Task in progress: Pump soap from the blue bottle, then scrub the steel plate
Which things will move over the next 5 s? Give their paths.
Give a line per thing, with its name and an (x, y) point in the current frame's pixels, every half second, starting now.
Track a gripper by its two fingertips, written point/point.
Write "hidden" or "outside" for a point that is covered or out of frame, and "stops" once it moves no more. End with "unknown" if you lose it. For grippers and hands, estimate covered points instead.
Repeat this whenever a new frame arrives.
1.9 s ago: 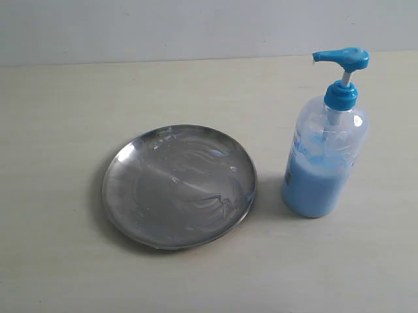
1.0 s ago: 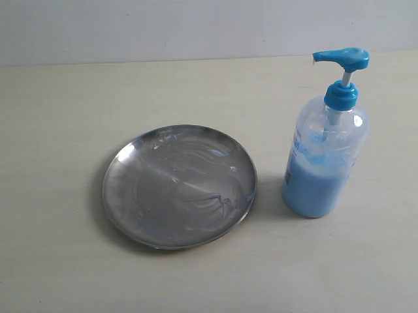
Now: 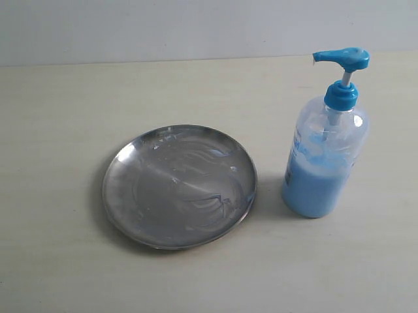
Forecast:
robot's right gripper: outside outside outside outside outside outside (401, 121)/(401, 121) (412, 153)/(413, 153) (384, 149)/(384, 149) (354, 171)/(373, 166) (319, 185)/(382, 166)

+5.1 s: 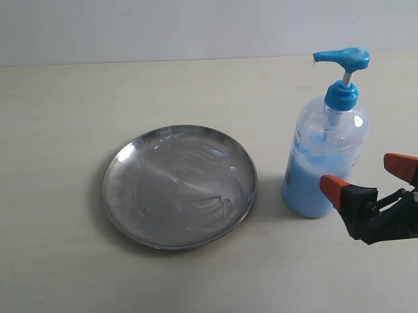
blue soap pump bottle: (325, 145) (325, 145) (325, 145) (323, 144) (318, 141) (312, 137) (310, 138) (307, 136) (294, 136) (278, 136) (272, 136)
robot's right gripper: (320, 180)/(384, 161) (310, 163)/(373, 144) (297, 155)/(354, 138) (287, 148)/(334, 135) (285, 148)/(331, 132) (275, 145)/(319, 125) (273, 149)/(316, 124) (274, 152)/(314, 122) (258, 155)/(295, 122) (241, 156)/(278, 119) (240, 155)/(278, 119)

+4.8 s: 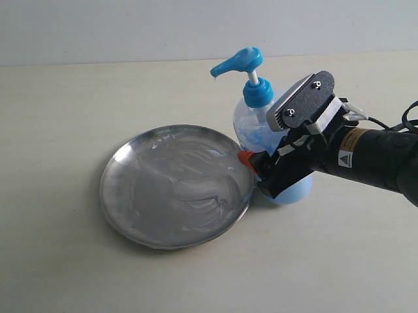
blue soap pump bottle: (272, 136) (272, 136) (275, 134) (275, 132) (274, 129) (276, 126) (274, 126) stops
robot's left gripper: outside outside outside outside outside outside outside outside outside outside (16, 121)/(17, 121)
robot's right gripper: (240, 156)/(278, 119) (241, 155)/(278, 118) (241, 155)/(279, 119) (245, 151)/(284, 116) (244, 146)/(284, 111) (243, 143)/(283, 107) (241, 144)/(280, 108) stops

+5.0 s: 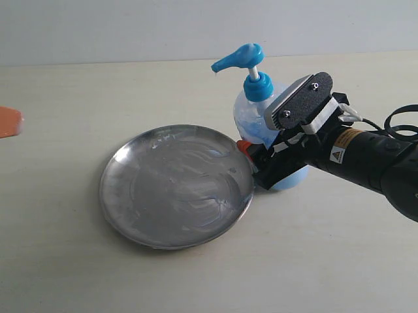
robot's left gripper: (16, 121)/(17, 121) (62, 72)/(62, 72) (118, 50)/(119, 50) (196, 24)/(196, 24) (248, 15)/(249, 15) (247, 34)/(248, 34) (251, 28)/(252, 29) (253, 22)/(254, 22) (252, 37)/(253, 37) (253, 42)/(254, 42) (254, 45)/(255, 46)

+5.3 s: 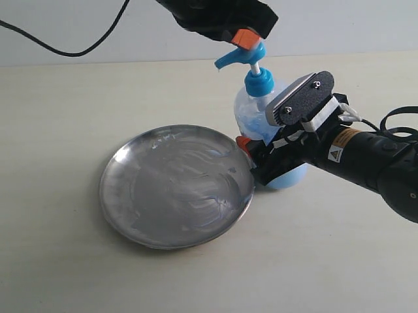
blue soap pump bottle: (272, 124) (272, 124) (272, 125) (272, 125) (272, 124) (271, 124) (274, 122) (279, 119) (288, 115) (292, 113) (292, 113)
robot's left gripper: (257, 47)/(258, 48) (254, 49)/(255, 49) (256, 62)/(256, 62) (253, 73)/(254, 73) (255, 55)/(256, 55) outside outside outside outside outside (190, 15)/(191, 16)
robot's right gripper: (237, 142)/(277, 108) (237, 142)/(276, 108) (237, 142)/(277, 108) (238, 141)/(278, 108) (238, 140)/(279, 108) (236, 144)/(275, 109) (242, 137)/(283, 107) (246, 132)/(291, 107) (255, 123)/(303, 106) (258, 120)/(306, 108) (257, 121)/(305, 109)

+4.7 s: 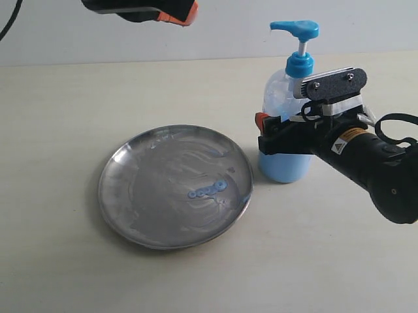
robot's left gripper: (190, 12)/(191, 12) (190, 15)/(191, 15) (189, 15)/(190, 15) (187, 30)/(188, 31) (177, 79)/(178, 79) (171, 116)/(172, 116) (160, 170)/(161, 170) (177, 212)/(178, 212) (208, 198)/(209, 198) (202, 196)/(202, 196) (203, 193)/(204, 193)
robot's right gripper: (257, 120)/(306, 108) (257, 122)/(305, 110) (256, 133)/(311, 116) (260, 132)/(317, 116) (288, 162)/(353, 142) (397, 185)/(398, 184) outside outside outside stops

